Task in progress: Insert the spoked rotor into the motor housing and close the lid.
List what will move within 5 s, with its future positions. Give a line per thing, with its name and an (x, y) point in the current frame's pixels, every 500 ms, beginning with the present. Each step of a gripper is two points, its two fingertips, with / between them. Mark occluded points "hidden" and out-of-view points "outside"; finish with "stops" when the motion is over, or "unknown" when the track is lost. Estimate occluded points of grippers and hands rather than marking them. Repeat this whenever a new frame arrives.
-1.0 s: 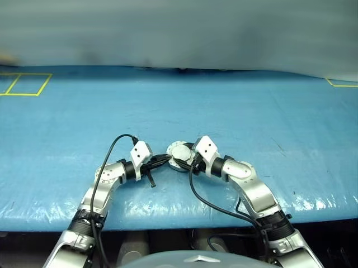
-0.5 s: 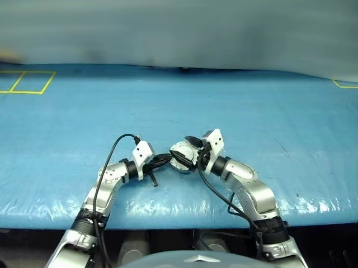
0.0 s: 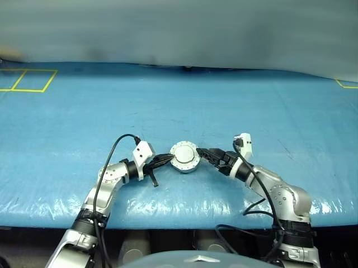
round silver motor housing with lid: (185, 157) (185, 156) (183, 153) (186, 141) (173, 140) (161, 138) (159, 141) (132, 136) (118, 123) (113, 118) (111, 120)
left gripper: (174, 155)/(175, 156) (174, 155)/(175, 156) (169, 149)/(170, 151) (156, 142)/(160, 143) (160, 138)/(160, 143) (164, 133)/(160, 143) (165, 134)/(161, 144) (136, 128)/(134, 139) (120, 113)/(119, 124) (92, 118)/(94, 131) (119, 129)/(131, 144)
right gripper: (196, 149)/(200, 152) (190, 152)/(193, 157) (191, 149)/(193, 155) (196, 140)/(197, 145) (185, 139)/(187, 145) (175, 138)/(177, 144) (172, 139)/(175, 145) (184, 129)/(186, 135) (185, 130)/(187, 135) (184, 132)/(186, 138) (195, 135)/(205, 133)

